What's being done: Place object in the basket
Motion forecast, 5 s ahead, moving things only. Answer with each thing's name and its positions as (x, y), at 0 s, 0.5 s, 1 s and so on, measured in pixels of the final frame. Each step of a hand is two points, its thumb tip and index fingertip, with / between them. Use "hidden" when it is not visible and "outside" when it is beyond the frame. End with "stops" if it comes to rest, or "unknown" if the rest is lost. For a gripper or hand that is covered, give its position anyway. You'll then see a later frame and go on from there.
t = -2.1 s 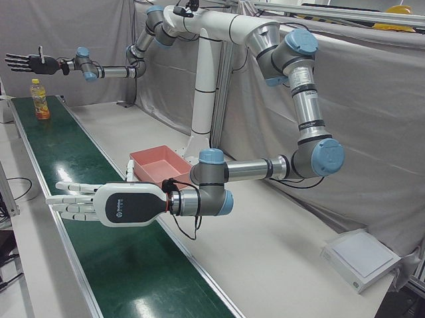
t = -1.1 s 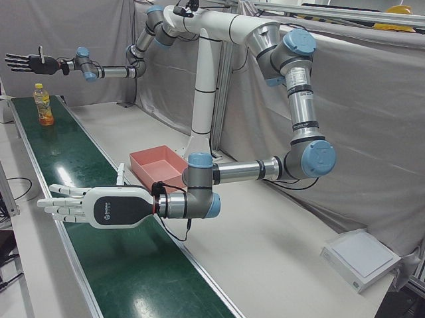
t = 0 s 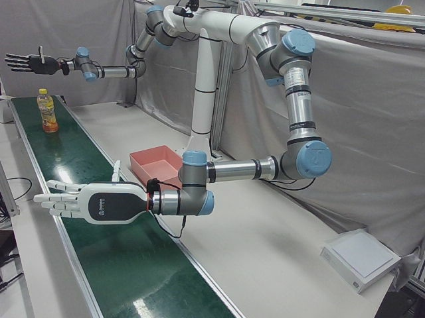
yellow-capped drink bottle: (47, 111) (49, 114) (51, 117) (53, 121) (55, 124) (58, 128) (60, 132) (63, 136) (65, 140) (68, 144) (71, 149)
right robot hand: (118, 161)/(47, 183) (119, 164)/(47, 188) (119, 168)/(48, 193) (119, 168)/(47, 193) (119, 167)/(47, 192) (116, 164)/(45, 187) (113, 159)/(44, 180) (109, 153)/(44, 171) (105, 146)/(44, 161) (104, 142)/(44, 155) (104, 140)/(45, 154)

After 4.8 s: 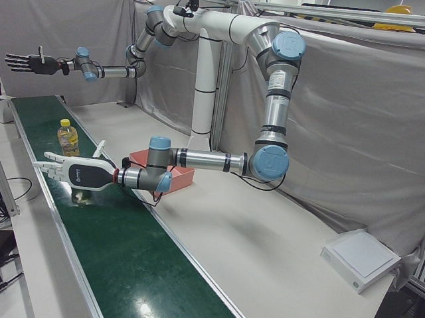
yellow-capped drink bottle: (70, 148) (72, 153) (76, 155) (79, 156) (83, 154) (90, 134) (104, 129) (121, 132) (139, 135) (140, 142) (141, 149)
right robot hand: (104, 140)/(44, 154) (104, 140)/(45, 153) (100, 141)/(53, 151) (96, 141)/(63, 147) (92, 140)/(72, 142) (99, 121)/(81, 122) (113, 118)/(96, 118) (129, 122)/(114, 122) (146, 126)/(133, 126) (151, 122)/(129, 122) (157, 118)/(125, 119)

